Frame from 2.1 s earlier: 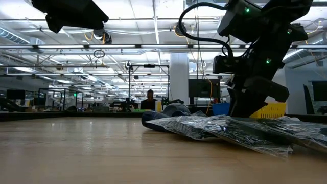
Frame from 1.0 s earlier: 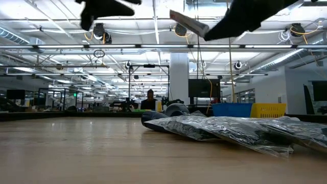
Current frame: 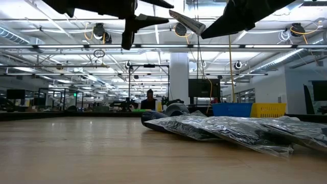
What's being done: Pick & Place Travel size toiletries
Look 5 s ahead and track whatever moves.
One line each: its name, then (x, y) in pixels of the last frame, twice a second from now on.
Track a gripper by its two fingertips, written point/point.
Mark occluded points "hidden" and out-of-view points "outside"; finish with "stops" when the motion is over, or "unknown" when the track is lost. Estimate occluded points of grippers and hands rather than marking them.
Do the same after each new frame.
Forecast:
small white wrapped toiletry: (188, 23) (188, 25) (187, 31) (187, 35) (167, 36) (79, 19) hidden hidden hidden hidden hidden
robot's left gripper: (170, 19)/(173, 7) (172, 26)/(174, 15) (173, 22)/(173, 22) (173, 18)/(173, 18) (160, 14)/(160, 14) outside outside outside outside outside outside
robot's right gripper: (203, 36)/(203, 37) (204, 38)/(204, 38) (202, 43)/(202, 43) (202, 42)/(202, 43) (205, 48)/(205, 47) (206, 48)/(205, 48) (206, 48)/(205, 48) (206, 48)/(205, 48) (206, 48)/(205, 48) (206, 49)/(205, 48) (211, 57)/(208, 56)

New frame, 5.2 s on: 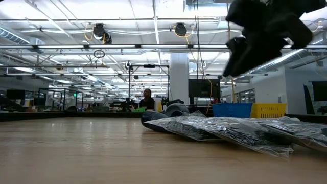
small white wrapped toiletry: (281, 121) (281, 121) (281, 121) (281, 121) (281, 121) (278, 120) (262, 108) (216, 61) (198, 34) (194, 29) (169, 31)
robot's left gripper: outside (91, 24)/(94, 19) (137, 43)/(141, 38) (143, 50)/(147, 46) (143, 50)/(147, 46) (143, 50)/(147, 46) (143, 50)/(147, 46) (165, 24)/(169, 17) (173, 21)/(178, 14) (180, 23)/(184, 15) (182, 22)/(182, 22)
robot's right gripper: (230, 74)/(222, 74) (287, 100)/(273, 101) (298, 105)/(283, 105) (302, 125)/(287, 124) (297, 125)/(283, 124) (296, 138)/(289, 137) (285, 120)/(280, 120) (232, 71)/(230, 71) (212, 44)/(212, 44) (208, 42)/(208, 41) (208, 42)/(208, 41)

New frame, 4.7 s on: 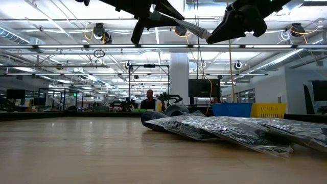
small white wrapped toiletry: (193, 29) (152, 31) (112, 34) hidden hidden hidden hidden hidden hidden hidden hidden
robot's left gripper: (181, 23)/(183, 18) (180, 26)/(180, 26) (138, 28)/(138, 28) outside outside outside outside outside (68, 22)/(67, 11) (128, 61)/(126, 59) (148, 102)/(145, 105)
robot's right gripper: (208, 42)/(208, 41) (208, 42)/(208, 41) (211, 46)/(211, 45) (212, 51)/(212, 50) stops

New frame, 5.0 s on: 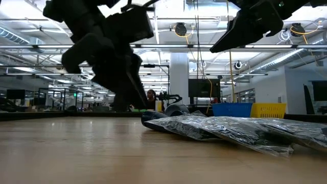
dark blue tube: (160, 122) (160, 122) (160, 123) (170, 124) (177, 125) (170, 116) (161, 105) (159, 79) (162, 45) (166, 16) (171, 11)
clear plastic toiletry packet: (188, 127) (188, 127) (190, 126) (196, 126) (200, 126) (201, 125) (202, 122) (201, 124) (201, 128) (200, 132) (200, 132)
robot's left gripper: (148, 102)/(145, 105) (150, 105)/(146, 109) (155, 108)/(150, 110) (163, 125)/(157, 128) (156, 137)/(151, 141) (157, 137)/(151, 141) (150, 130)/(147, 132) (142, 55)/(141, 54) (144, 30)/(145, 29) (147, 27)/(148, 24) (153, 22)/(154, 17)
robot's right gripper: (213, 51)/(211, 51) (212, 51)/(211, 51) (212, 51)/(211, 51) (213, 53)/(212, 53) (213, 53)/(211, 53) (213, 53)/(211, 53) (213, 54)/(212, 54) (213, 54)/(212, 54) (203, 38)/(202, 37) (195, 23)/(194, 19) (195, 17)/(193, 10)

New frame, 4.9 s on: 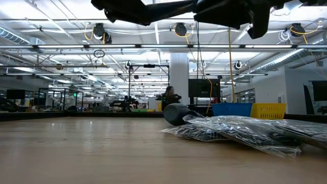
dark blue tube: (170, 10) (174, 14) (175, 14) (179, 24) (201, 57) (221, 86) (228, 95) hidden hidden hidden hidden
robot's left gripper: (151, 23)/(152, 19) (157, 27)/(157, 22) (158, 27)/(159, 20) (144, 33)/(149, 27) (141, 30)/(147, 19) (142, 37)/(150, 27) (143, 38)/(152, 28) (143, 38)/(152, 28) (158, 51)/(171, 41) (160, 93)/(177, 83) (162, 95)/(179, 84)
robot's right gripper: (195, 19)/(194, 12) (195, 13)/(193, 8) (194, 12)/(194, 12) (198, 21)/(198, 21) (214, 50)/(214, 50) (231, 78)/(231, 78) (236, 89)/(236, 89) (230, 89)/(233, 86) (213, 72)/(215, 71) (215, 62)/(216, 62) (216, 60)/(217, 59)

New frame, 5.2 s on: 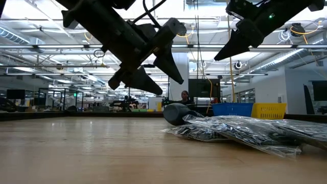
gray tube: (182, 114) (183, 114) (184, 114) (183, 114) (182, 114) (181, 108) (186, 77) (195, 46) (197, 40) stops
robot's left gripper: (165, 93)/(182, 81) (174, 108)/(194, 103) (172, 116)/(192, 114) (172, 118)/(192, 117) (173, 124)/(191, 125) (170, 120)/(182, 122) (175, 86)/(187, 84) (192, 55)/(203, 46) (196, 52)/(207, 42) stops
robot's right gripper: (215, 59)/(216, 59) (215, 59)/(216, 59) (215, 60)/(216, 59) (215, 59)/(216, 59) (215, 60)/(216, 59) (215, 60)/(216, 59) (220, 61)/(218, 60) (223, 49)/(220, 47) (215, 49)/(208, 41) (202, 53)/(197, 43) (203, 55)/(200, 46)

